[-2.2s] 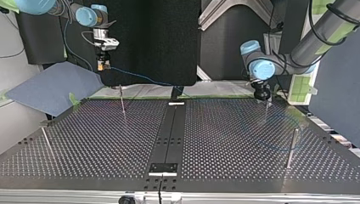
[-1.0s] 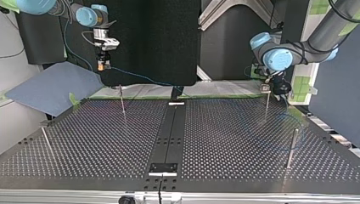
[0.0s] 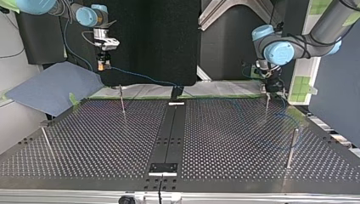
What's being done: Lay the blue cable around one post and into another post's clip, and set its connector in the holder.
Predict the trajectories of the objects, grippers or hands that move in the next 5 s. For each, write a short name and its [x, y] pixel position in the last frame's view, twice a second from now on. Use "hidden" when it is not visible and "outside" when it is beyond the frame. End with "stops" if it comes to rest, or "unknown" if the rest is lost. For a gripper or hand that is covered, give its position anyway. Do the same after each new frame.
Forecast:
blue cable: [240, 113] [240, 112] [238, 110] [237, 108] [219, 91] [201, 74] [191, 64] [193, 64] [194, 63] [192, 62] [189, 61]
robot's left gripper: [276, 97] [275, 95] [280, 95] [280, 91] [283, 90] [285, 88] [265, 75] [251, 64] [246, 67] [239, 72] [227, 87]
robot's right gripper: [104, 67] [104, 67] [104, 67] [105, 67] [105, 67] [105, 67] [107, 69] [110, 72] [120, 81] [121, 95] [122, 110]

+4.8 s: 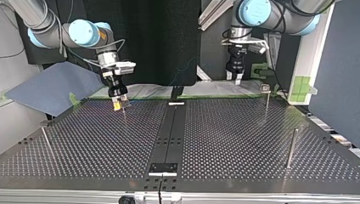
blue cable: [191, 61] [185, 62] [184, 65] [191, 71] [195, 74] [200, 73] [204, 74] [209, 75] [213, 76] [216, 78] [220, 80]
robot's left gripper: [233, 81] [214, 87] [198, 81] [195, 80] [189, 76] [196, 80] [204, 84] [214, 89] [215, 91] stops
robot's right gripper: [121, 105] [121, 117] [128, 114] [138, 114] [154, 112] [167, 106] [172, 104] [175, 102] [176, 101] [175, 100] [176, 98]

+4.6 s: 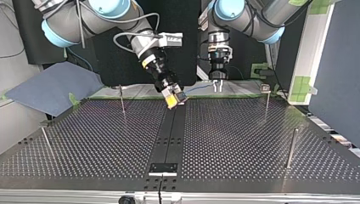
blue cable: [217, 79] [221, 80] [225, 82] [242, 91] [259, 100] [270, 108] [278, 114] [286, 120] [292, 124] [295, 127] [298, 128]
robot's left gripper: [218, 91] [218, 91] [230, 93] [251, 98] [285, 109] [302, 121] [318, 135] [333, 146] [341, 155] [343, 154] [336, 152]
robot's right gripper: [175, 100] [176, 98] [173, 100] [179, 101] [183, 106] [196, 106] [213, 107] [220, 112] [229, 119] [233, 134] [235, 142]

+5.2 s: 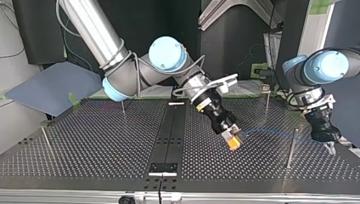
blue cable: [298, 128] [297, 132] [295, 136] [294, 142] [292, 147] [286, 152] [277, 157] [268, 160] [257, 162] [246, 158] [238, 152]
robot's left gripper: [333, 152] [324, 151] [318, 151] [320, 156] [313, 156] [304, 151] [300, 149] [299, 149] stops
robot's right gripper: [236, 140] [231, 137] [226, 138] [215, 145] [205, 149] [191, 150] [171, 147] [153, 143] [116, 150] [98, 143] [90, 132]

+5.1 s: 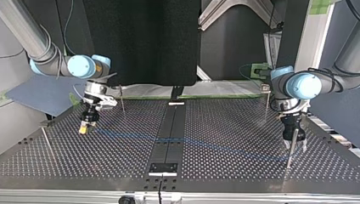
blue cable: [236, 151] [230, 143] [225, 132] [222, 119] [220, 119] [219, 115] [220, 112] [223, 111] [222, 115] [222, 113] [224, 112]
robot's right gripper: [88, 130] [80, 112] [73, 94] [83, 71] [84, 59] [87, 54] [91, 51] [92, 58] [87, 62] [91, 56] [93, 65]

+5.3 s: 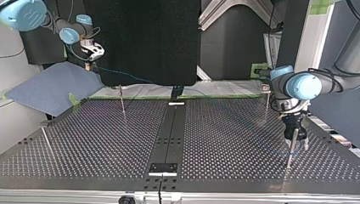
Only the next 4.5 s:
blue cable: [225, 111] [227, 115] [227, 117] [227, 119] stops
robot's left gripper: [298, 148] [292, 141] [291, 137] [287, 134] [283, 134] [280, 130] [282, 126] [289, 115] [315, 114] [333, 128]
robot's right gripper: [91, 66] [82, 75] [70, 85] [69, 86] [70, 85] [70, 85] [70, 85] [70, 85] [71, 86] [73, 86]

